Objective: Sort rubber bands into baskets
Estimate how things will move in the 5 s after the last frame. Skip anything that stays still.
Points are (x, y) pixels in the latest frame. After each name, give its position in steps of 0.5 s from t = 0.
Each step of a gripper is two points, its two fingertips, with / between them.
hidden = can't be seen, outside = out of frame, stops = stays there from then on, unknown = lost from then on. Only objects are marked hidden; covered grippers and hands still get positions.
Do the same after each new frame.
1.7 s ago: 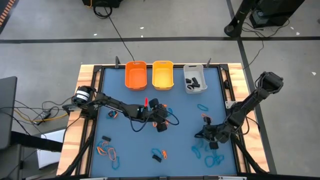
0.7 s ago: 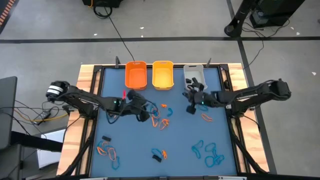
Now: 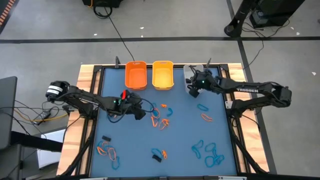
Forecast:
black rubber band: (189, 80) (188, 77) (188, 74) stops
robot's left gripper: (140, 99)/(142, 103) (142, 101)/(144, 105) (135, 105)/(137, 108) (112, 110)/(115, 113) (110, 110)/(111, 113) (107, 112)/(109, 115) (117, 108)/(117, 109) (115, 114)/(115, 114) (111, 114)/(114, 118) (121, 113)/(124, 116) (115, 114)/(117, 118)
robot's right gripper: (192, 81)/(192, 81) (191, 83)/(193, 80) (187, 85)/(191, 80) (182, 92)/(183, 88) (181, 93)/(183, 89) (181, 94)/(183, 89) (181, 94)/(183, 89) (182, 97)/(183, 92) (181, 96)/(183, 92) (180, 98)/(182, 93) (181, 100)/(182, 95)

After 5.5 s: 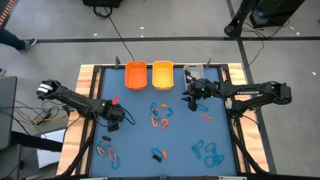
robot's left gripper: (114, 116)/(115, 121) (114, 120)/(114, 120) (115, 119)/(115, 119) (114, 118)/(115, 121) (111, 119)/(112, 121) (110, 116)/(110, 116) (111, 123)/(111, 123) (113, 125)/(113, 125) (153, 114)/(153, 114) (163, 114)/(163, 114) (164, 113)/(164, 113)
robot's right gripper: (181, 99)/(182, 95) (181, 99)/(182, 94) (181, 100)/(182, 95) (182, 102)/(183, 97) (182, 102)/(183, 97) (181, 101)/(182, 96) (181, 104)/(181, 99) (181, 104)/(181, 99) (173, 114)/(173, 109) (167, 114)/(166, 109) (165, 114)/(164, 110)

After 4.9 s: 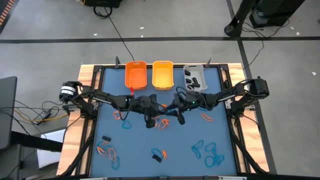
black rubber band: (166, 111) (166, 105) (166, 98) (166, 94) hidden hidden hidden (192, 81) stops
robot's left gripper: (163, 113)/(163, 114) (164, 113)/(164, 113) (160, 110)/(161, 113) (157, 111)/(158, 114) (157, 111)/(158, 114) (153, 111)/(154, 114) (146, 106)/(148, 109) (122, 119)/(124, 123) (112, 132)/(112, 136) (108, 138)/(107, 141) (106, 138)/(105, 142)
robot's right gripper: (165, 114)/(164, 110) (164, 112)/(164, 112) (166, 103)/(166, 103) (173, 90)/(174, 90) (190, 79)/(190, 79) (191, 81)/(194, 79) (190, 81)/(195, 77) (188, 86)/(191, 82) (187, 91)/(190, 86) stops

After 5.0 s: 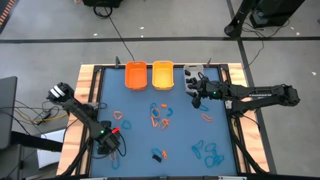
black rubber band: hidden hidden hidden hidden (150, 125) (159, 120) (161, 114) (161, 110) (161, 106) (163, 106) (166, 110)
robot's left gripper: (106, 138)/(105, 142) (113, 135)/(113, 135) (126, 132)/(126, 132) (138, 132)/(138, 132) (152, 125)/(152, 126) (161, 121)/(161, 122) (162, 114)/(162, 115) (162, 110)/(162, 110) (162, 106)/(162, 107) (164, 108)/(164, 108) (165, 110)/(166, 110)
robot's right gripper: (186, 93)/(189, 87) (185, 94)/(187, 89) (178, 103)/(179, 97) (173, 115)/(172, 109) (168, 124)/(166, 118) (168, 123)/(166, 117) (167, 121)/(165, 115) (165, 118)/(164, 112) (164, 113)/(164, 110) (165, 107)/(166, 103) (165, 116)/(165, 109)

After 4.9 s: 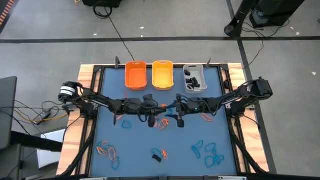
black rubber band: (166, 110) (166, 111) (171, 102) (182, 87) hidden (190, 87) (190, 87) (190, 87) hidden (190, 87) (190, 87)
robot's left gripper: (166, 110)/(166, 110) (165, 109)/(165, 110) (163, 106)/(164, 110) (161, 104)/(163, 108) (160, 103)/(162, 107) (160, 102)/(162, 107) (160, 102)/(162, 106) (160, 102)/(162, 106) (160, 104)/(162, 108) (164, 106)/(165, 110) (162, 101)/(163, 105)
robot's right gripper: (165, 116)/(165, 109) (165, 113)/(165, 112) (168, 104)/(168, 104) (183, 84)/(183, 84) (193, 79)/(193, 79) (194, 81)/(195, 80) (193, 82)/(197, 78) (185, 83)/(188, 79) (183, 101)/(185, 96) (188, 108)/(190, 103) (188, 109)/(190, 104)

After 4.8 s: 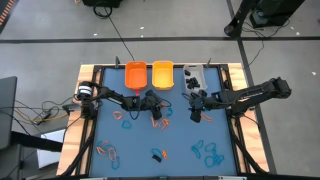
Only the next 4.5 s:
orange rubber band: (206, 118) (206, 118) (206, 118) (206, 118) hidden hidden (206, 118) hidden hidden (172, 92)
robot's left gripper: (162, 101)/(164, 105) (162, 102)/(164, 107) (162, 103)/(164, 107) (163, 104)/(164, 107) (164, 105)/(165, 107) (168, 107)/(169, 110) (169, 109)/(169, 112) (166, 106)/(166, 108) (159, 104)/(160, 107) (155, 105)/(156, 107)
robot's right gripper: (188, 110)/(190, 105) (188, 110)/(190, 104) (188, 110)/(190, 105) (186, 110)/(188, 105) (192, 118)/(193, 113) (206, 119)/(208, 116) (208, 119)/(210, 116) (208, 119)/(209, 119) (194, 115)/(194, 115) (180, 99)/(180, 99)

